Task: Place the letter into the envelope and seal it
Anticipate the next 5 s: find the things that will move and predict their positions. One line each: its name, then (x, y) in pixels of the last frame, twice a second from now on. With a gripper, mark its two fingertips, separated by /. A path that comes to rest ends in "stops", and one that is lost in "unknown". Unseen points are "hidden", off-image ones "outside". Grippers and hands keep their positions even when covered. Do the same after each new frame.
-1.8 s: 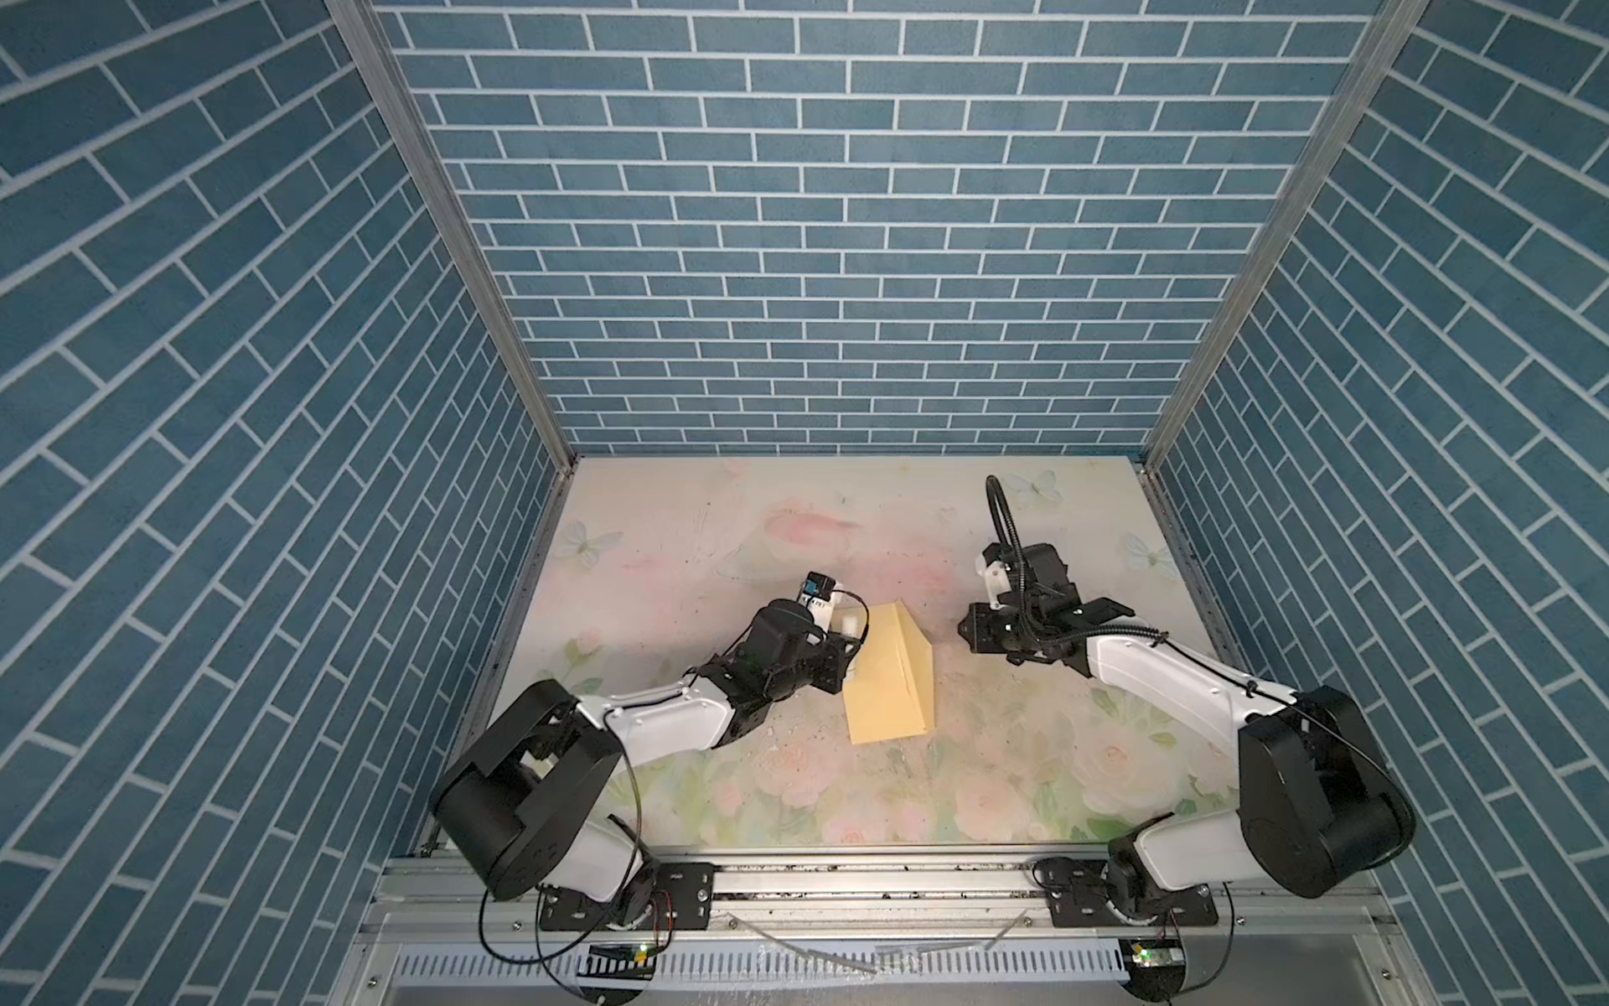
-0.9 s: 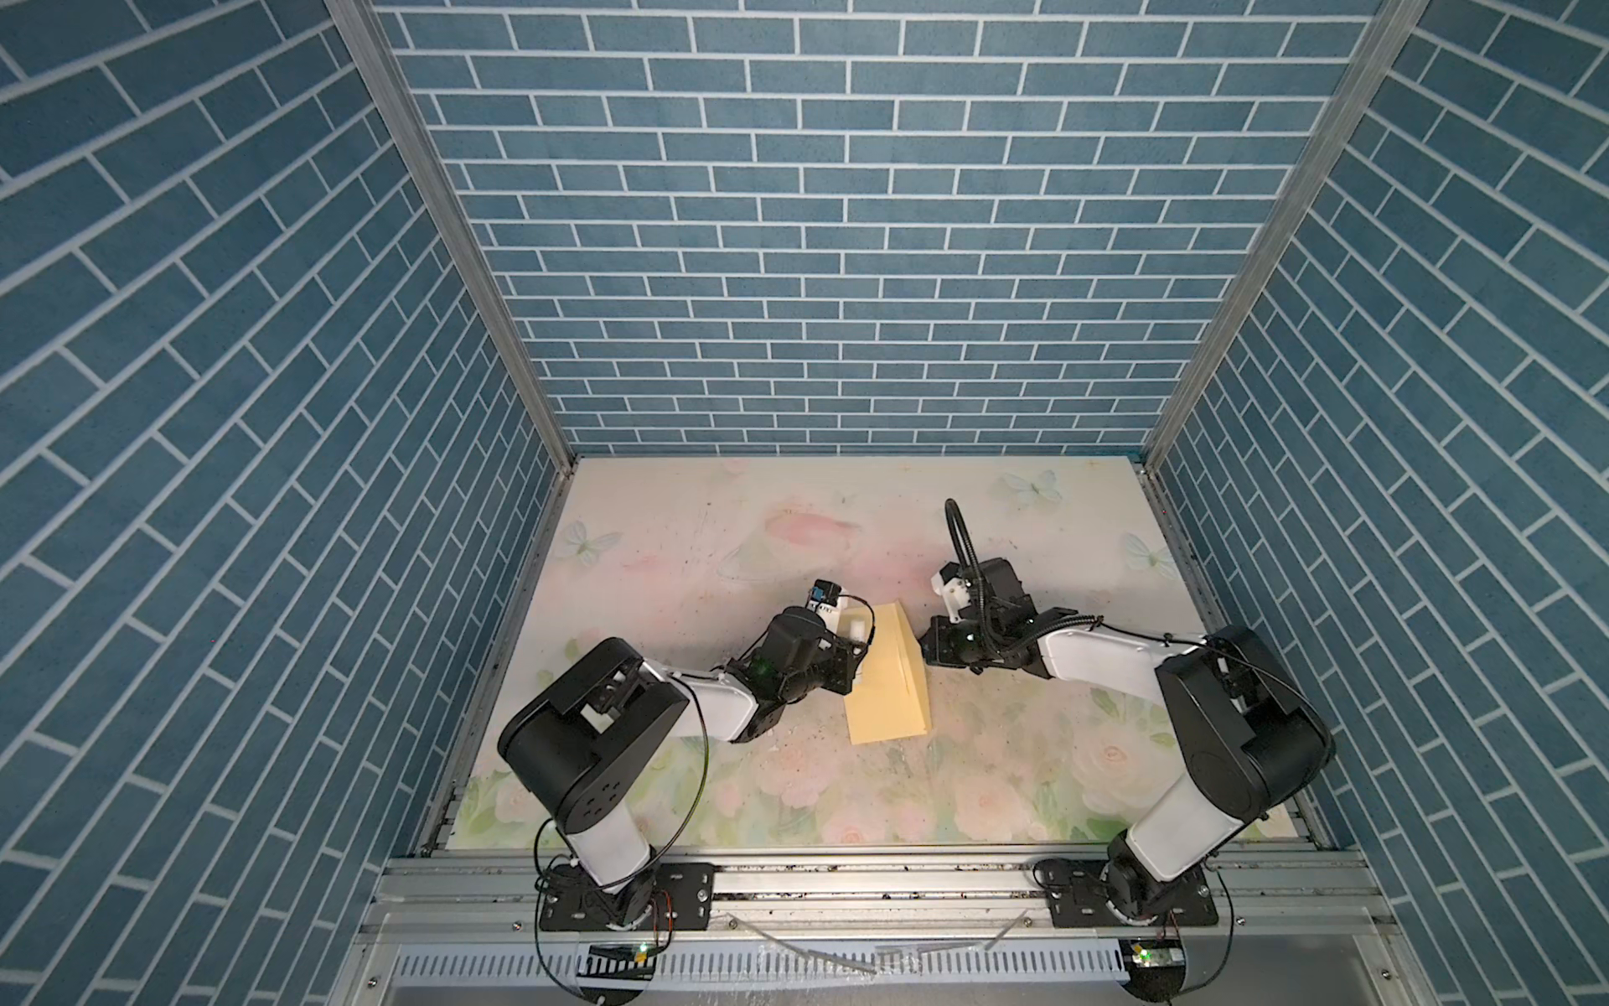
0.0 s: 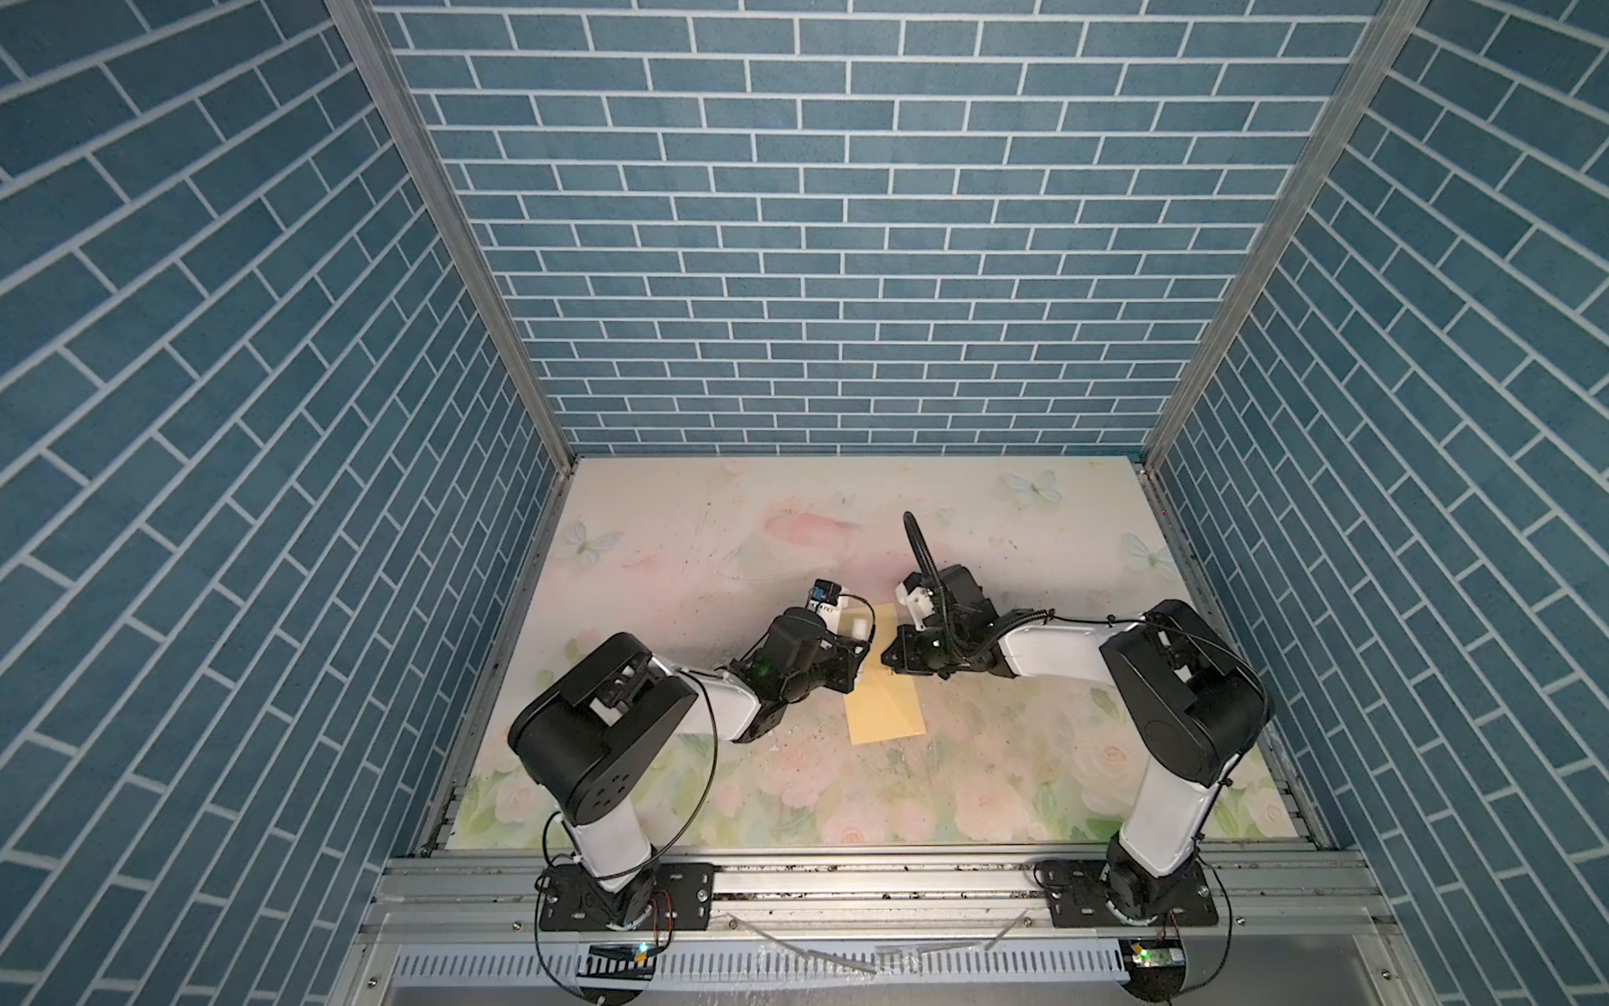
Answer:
robot's right gripper: (881, 661)/(882, 661) (873, 667)/(874, 667) (883, 680)/(883, 680) (879, 677)/(880, 677) (876, 675)/(877, 675) (888, 659)/(889, 659) (887, 677)/(888, 677) (875, 672)/(876, 672) (877, 673)/(877, 673) (897, 700)/(899, 700) (875, 675)/(876, 675)

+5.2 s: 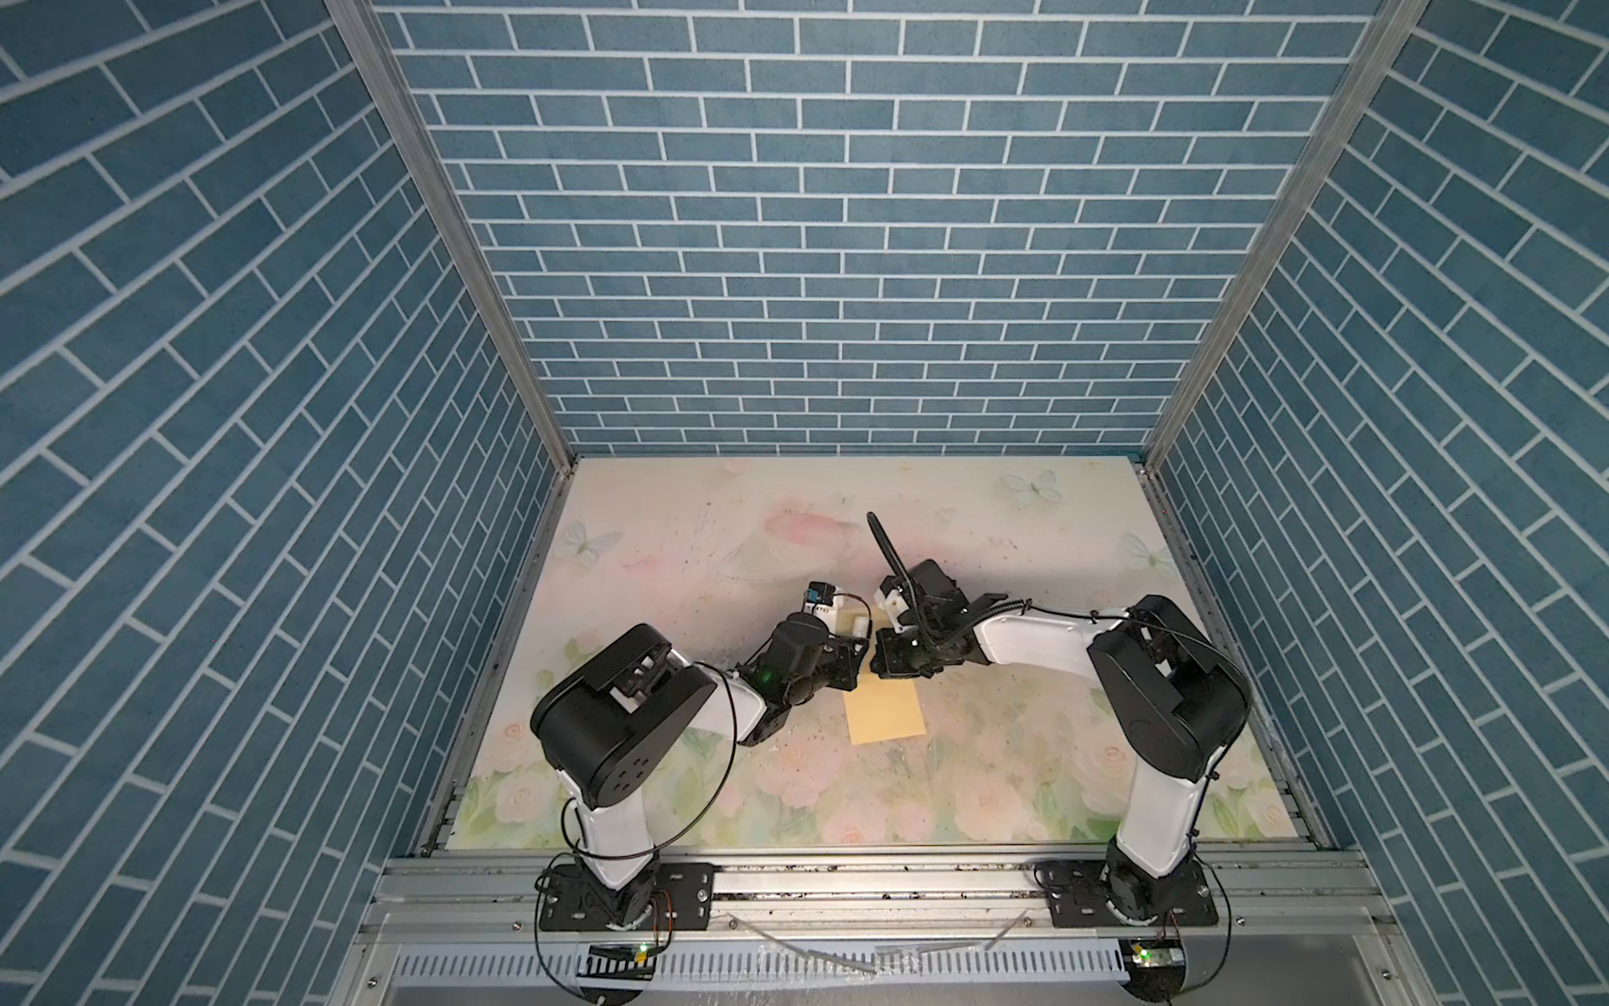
white glue stick: (860, 636) (860, 636) (857, 636) (853, 614) (851, 587) (849, 568) (848, 568) (845, 571) (844, 573) (845, 571) (859, 554)
robot's left gripper: (853, 642)/(865, 644) (853, 642)/(865, 644) (851, 643)/(863, 645) (854, 587)/(866, 589) (850, 566)/(859, 567) (847, 562)/(856, 562) (845, 561)/(854, 561) (840, 567)/(851, 568) (843, 572)/(856, 574) stops
robot's right gripper: (872, 668)/(872, 668) (880, 632)/(881, 632) (881, 618)/(882, 618) (893, 581)/(911, 576) (874, 604)/(885, 592) (851, 605)/(856, 597) (846, 598)/(848, 594) (845, 602)/(851, 597) (850, 602)/(863, 594) (853, 598)/(867, 590) (857, 585)/(869, 577)

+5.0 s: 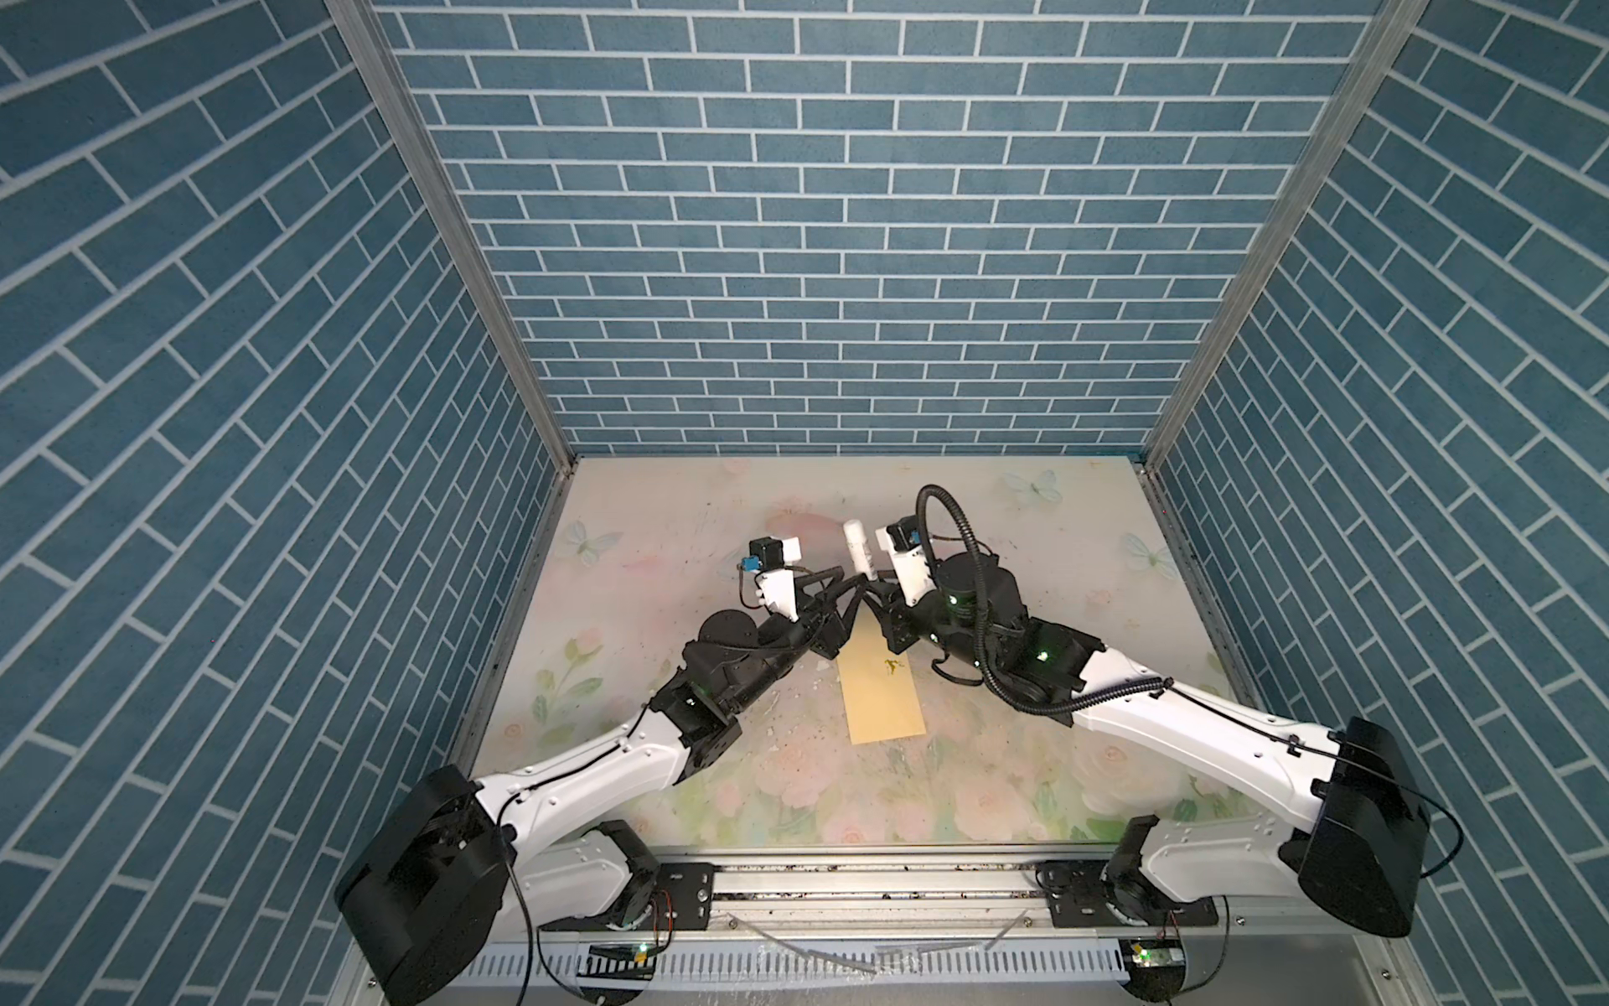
white glue stick: (860, 553) (866, 565) (847, 589) (847, 591) (842, 586) (830, 581) (835, 581) (847, 581) (850, 579) (850, 578) (836, 568)
robot's right gripper: (858, 586)/(870, 578) (862, 603)/(870, 594) (849, 627)/(853, 617) (848, 629)/(852, 619) (849, 619)/(857, 609) (841, 604)/(854, 594) (854, 610)/(882, 585) (863, 619)/(875, 593) (862, 612)/(865, 603) (863, 610)/(868, 602) (847, 593)/(861, 583)

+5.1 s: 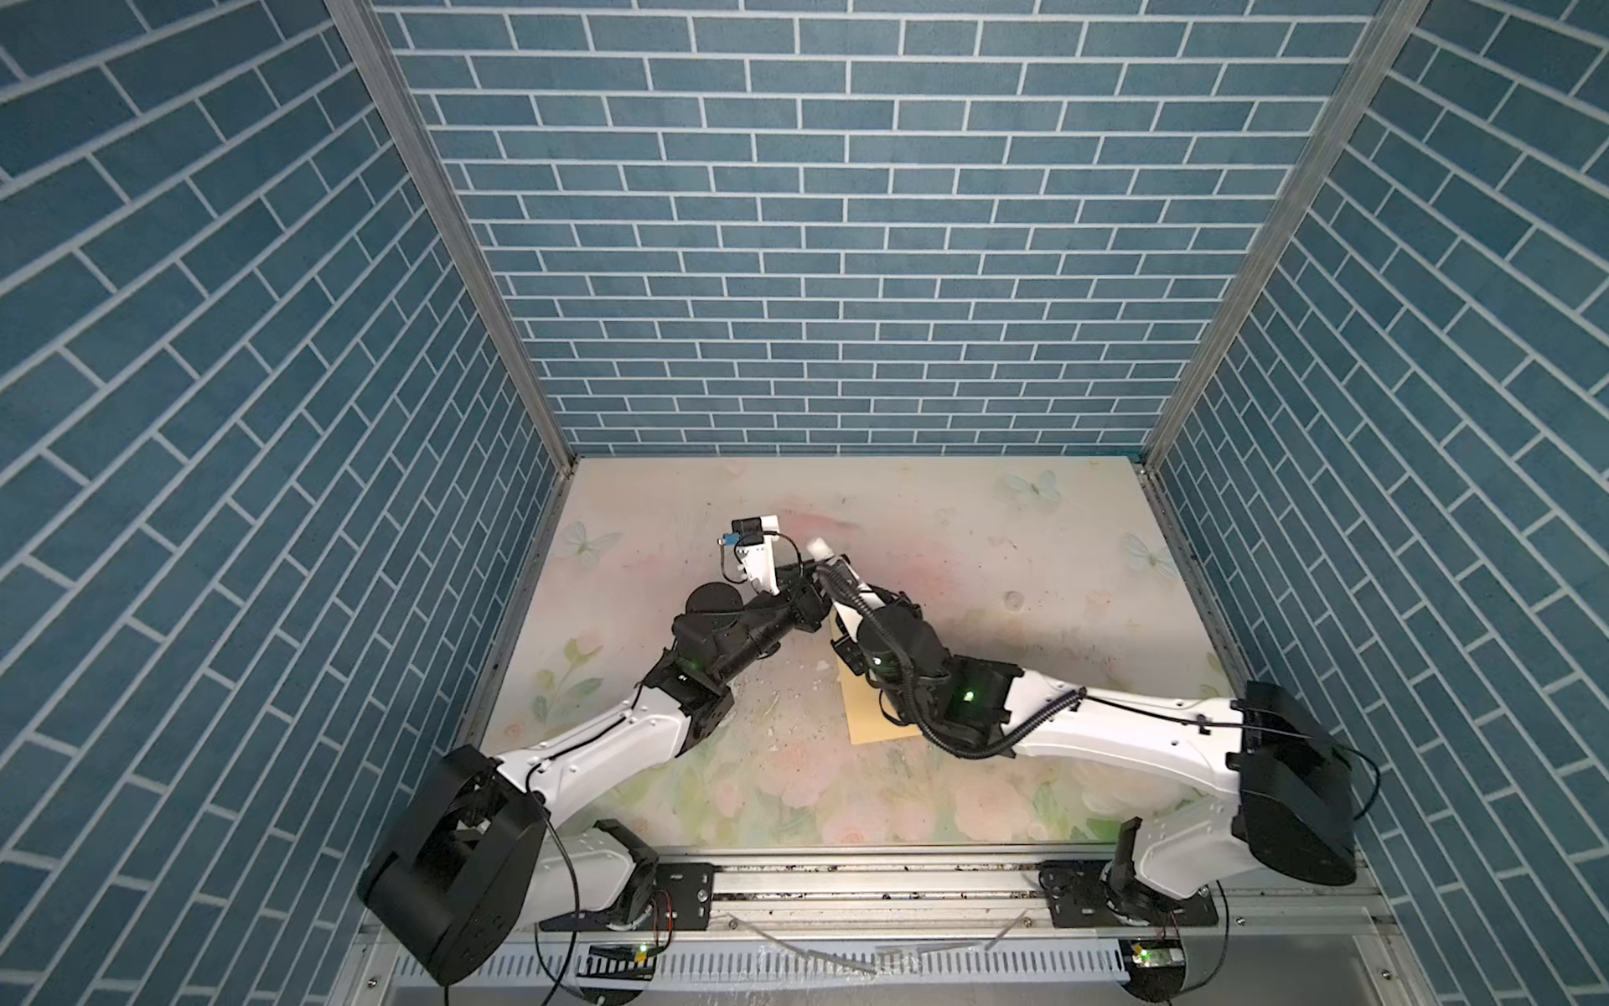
robot's right gripper: (845, 590)/(859, 580) (847, 589)/(875, 567) (862, 614)/(874, 596) (859, 614)/(863, 605) (853, 609)/(862, 601) (858, 589)/(870, 581) (862, 609)/(886, 585) (869, 616)/(877, 603) (871, 611)/(877, 602) (866, 604)/(877, 596) (862, 587)/(874, 578)

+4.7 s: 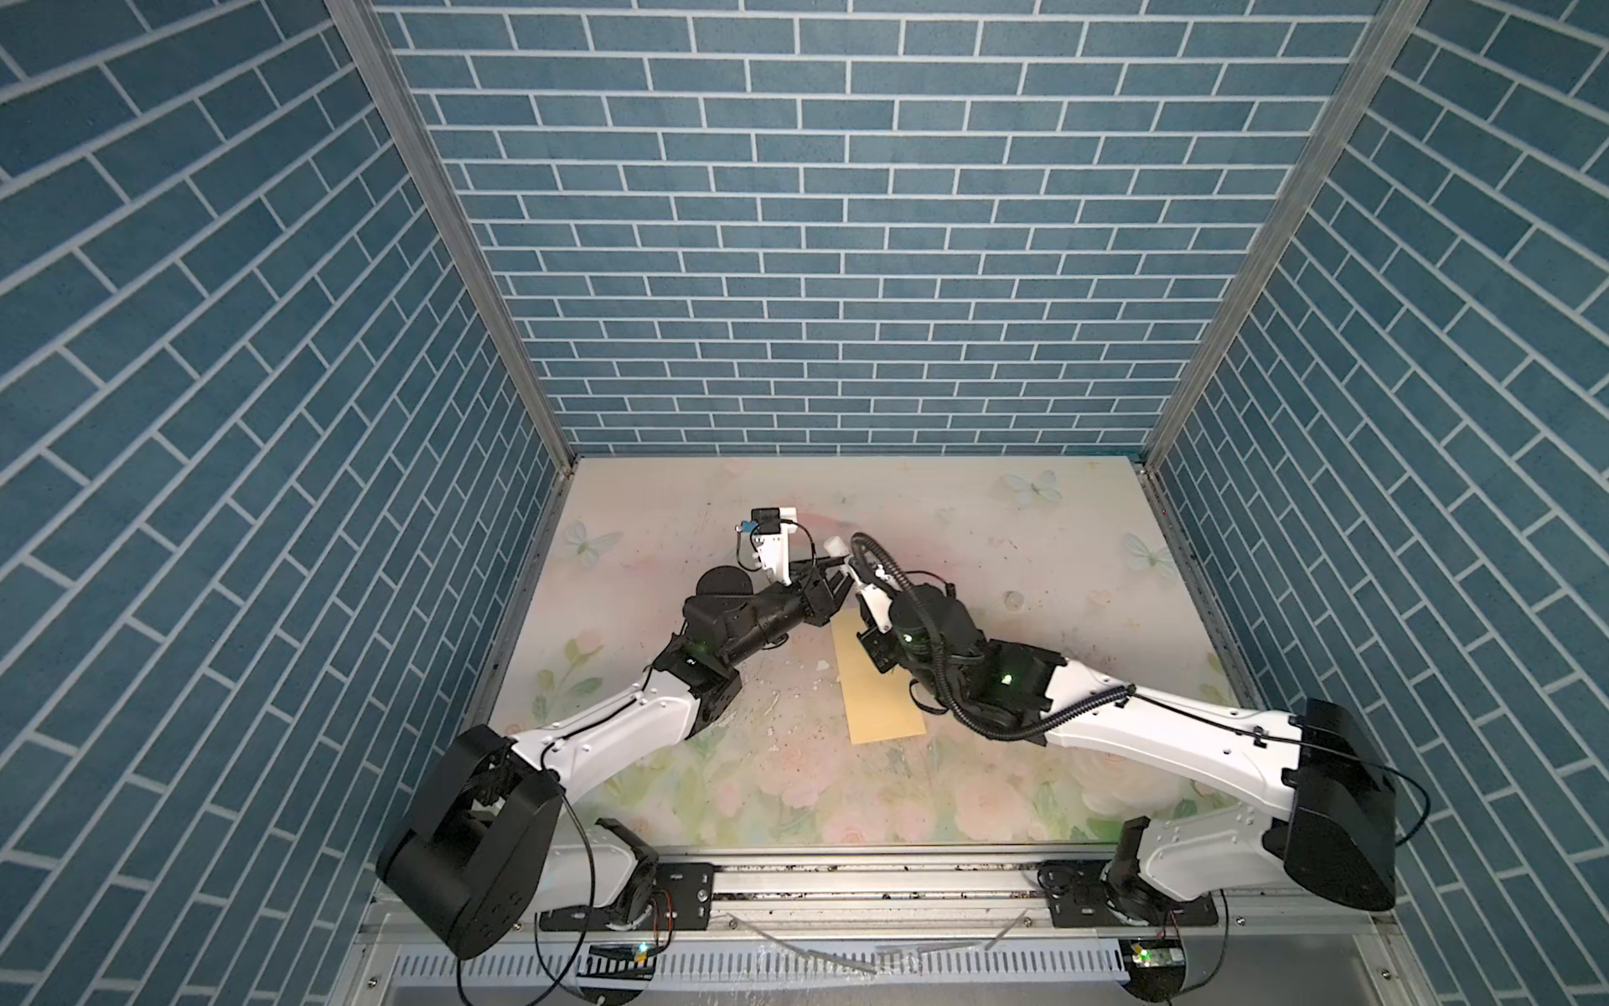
robot's right gripper: (862, 593)/(875, 584) (862, 585)/(874, 576) (876, 595)/(902, 570) (868, 604)/(875, 592) (871, 598)/(876, 591) (860, 588)/(873, 579) (858, 584)/(874, 572) (874, 601)/(909, 573) (880, 613)/(907, 586) (886, 606)/(896, 591) (879, 600)/(882, 593)

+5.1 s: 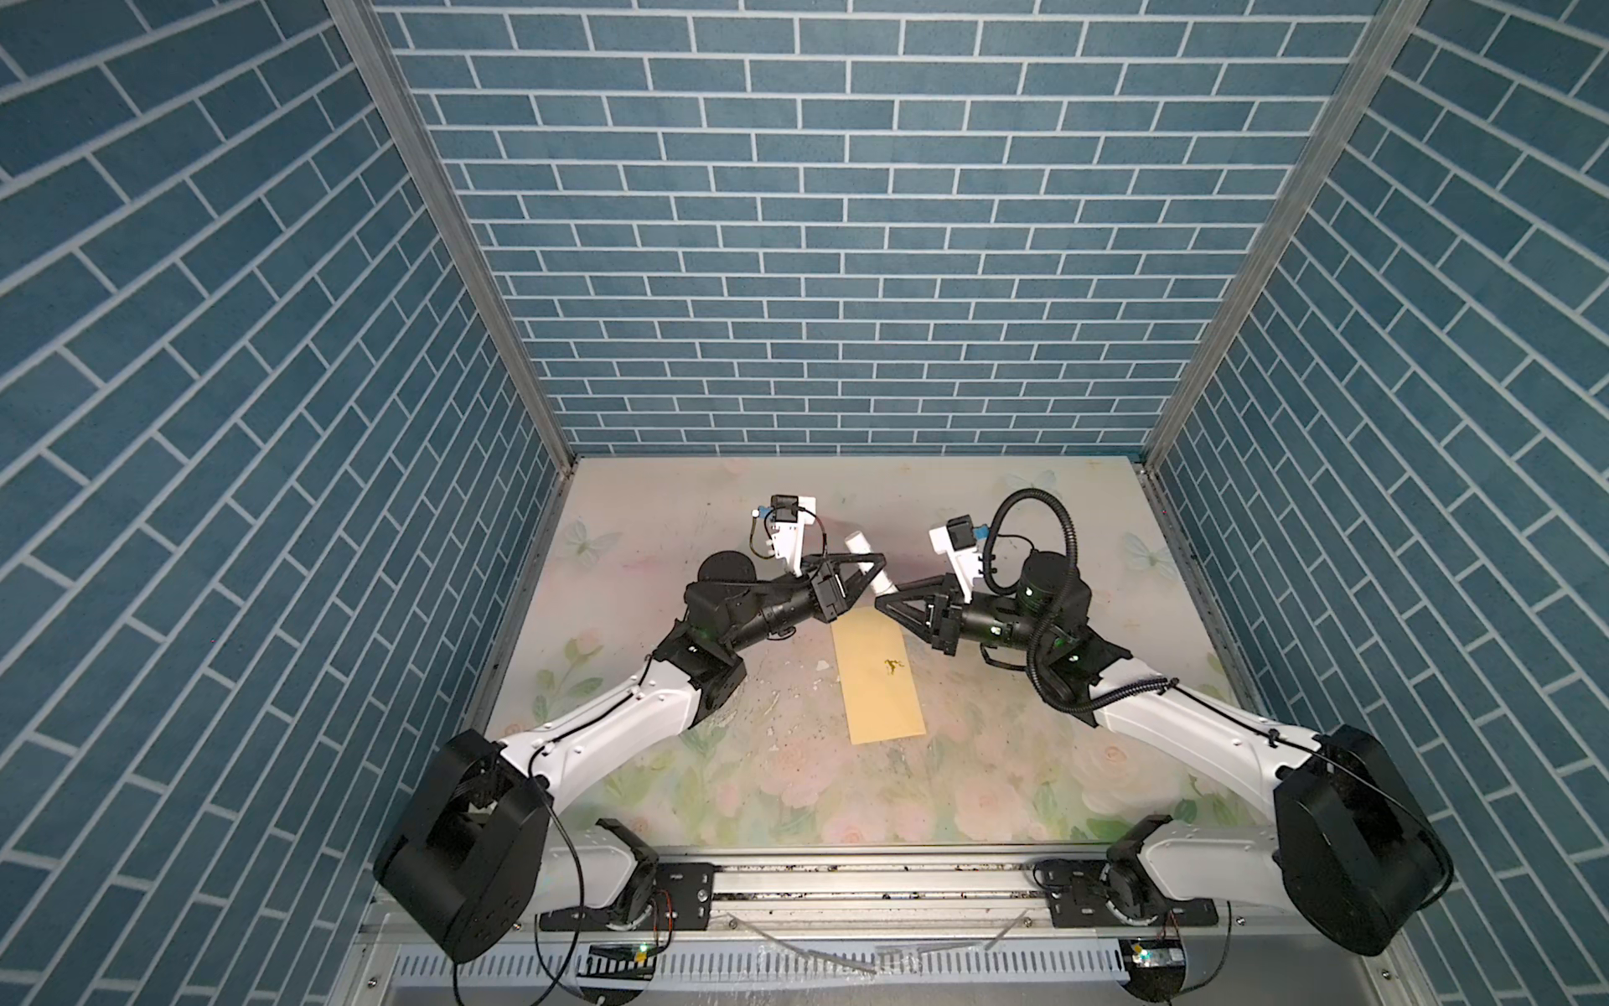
white glue stick: (870, 563) (867, 561) (873, 565) (876, 570) (859, 595) (848, 609) (851, 608) (855, 607) stops
robot's left gripper: (876, 558)/(884, 560) (872, 555)/(880, 556) (868, 556)/(877, 556) (879, 560)/(887, 563) (862, 582)/(874, 595) (854, 610)/(865, 626) (860, 612)/(870, 628) (864, 615)/(874, 632) stops
robot's right gripper: (877, 599)/(880, 594) (874, 593)/(883, 587) (877, 589)/(889, 581) (895, 603)/(928, 574) (902, 637)/(926, 601) (900, 641)/(924, 605) (861, 641)/(885, 601) (850, 627)/(870, 597) (846, 620)/(854, 607) (853, 611)/(862, 598) (866, 589)/(874, 579)

